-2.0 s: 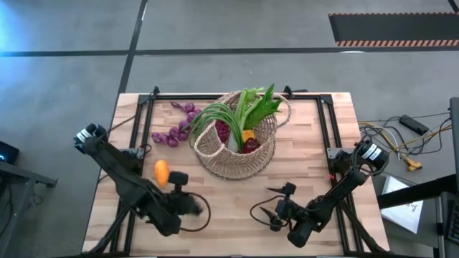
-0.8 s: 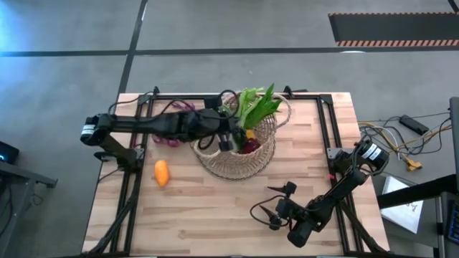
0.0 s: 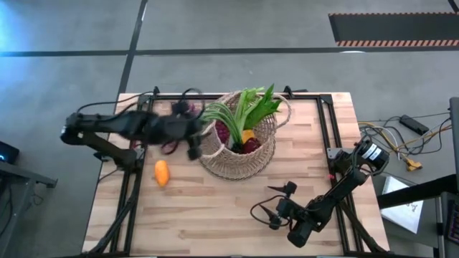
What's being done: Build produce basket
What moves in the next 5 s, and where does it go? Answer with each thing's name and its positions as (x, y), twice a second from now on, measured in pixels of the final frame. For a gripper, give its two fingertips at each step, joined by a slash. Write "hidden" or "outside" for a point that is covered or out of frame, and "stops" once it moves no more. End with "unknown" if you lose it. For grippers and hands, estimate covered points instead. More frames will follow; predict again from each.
orange mango: (162, 173) hidden hidden (162, 174) (160, 178) (164, 181) (170, 182) (206, 180) (232, 137) (233, 135) (232, 149)
robot's left gripper: (204, 122)/(207, 131) (182, 178)/(184, 184) (159, 159)/(166, 165) (154, 160)/(168, 167) (155, 167)/(169, 173) (160, 174)/(172, 180) (167, 177)/(176, 183) (217, 184)/(219, 197) (231, 120)/(238, 132) (232, 120)/(239, 132) (219, 110)/(229, 124)

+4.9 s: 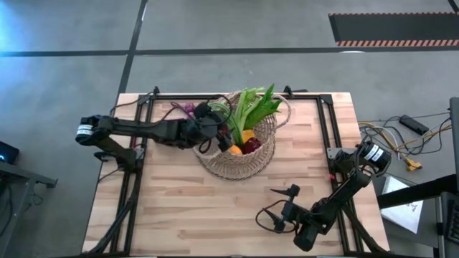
purple onion string: (179, 127) (179, 127) (179, 127) (179, 127) (179, 127) (180, 127) (183, 124) (186, 113) (189, 89) (218, 98) (227, 105)
robot's left gripper: (222, 111)/(232, 125) (203, 138)/(210, 154) (168, 153)/(180, 164) (162, 139)/(174, 147) (164, 133)/(176, 140) (171, 137)/(180, 143) (176, 137)/(178, 139) (172, 120)/(174, 122) (170, 104)/(172, 105) (194, 109)/(194, 111) (208, 98)/(207, 103)

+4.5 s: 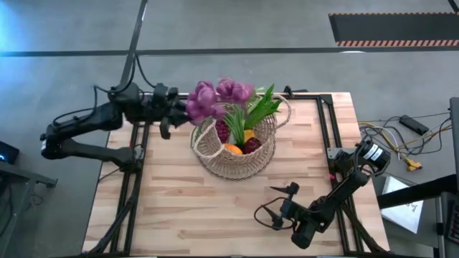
purple onion string: (218, 98) (227, 105) (236, 113) (245, 121) (249, 131) (247, 132) stops
robot's left gripper: (194, 109)/(194, 111) (208, 98)/(207, 103) (224, 110)/(226, 113) (223, 121)/(225, 124) (228, 125)/(231, 130) (218, 123)/(222, 132) (229, 125)/(232, 131) (236, 125)/(238, 129) (222, 126)/(224, 130) (211, 158)/(212, 163) (200, 177)/(202, 181)
robot's right gripper: (262, 204)/(270, 188) (262, 204)/(270, 188) (262, 204)/(270, 188) (262, 204)/(270, 188) (262, 204)/(270, 188) (262, 207)/(269, 190) (265, 178)/(275, 160) (261, 137)/(276, 125) (253, 132)/(266, 118) (262, 158)/(273, 140) (289, 205)/(294, 187)

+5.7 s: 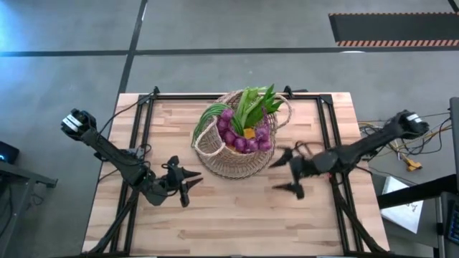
robot's left gripper: (201, 174)/(202, 178) (200, 171)/(201, 175) (200, 166)/(202, 169) (191, 144)/(192, 144) (176, 140)/(176, 140) (181, 143)/(181, 143) (183, 151)/(183, 151) (185, 153)/(185, 153) stops
robot's right gripper: (272, 188)/(267, 170) (284, 171)/(282, 154) (286, 172)/(285, 169) (289, 171)/(289, 171) (290, 171)/(290, 171) (290, 172)/(290, 172) (288, 168)/(288, 168) (286, 159)/(286, 159) stops

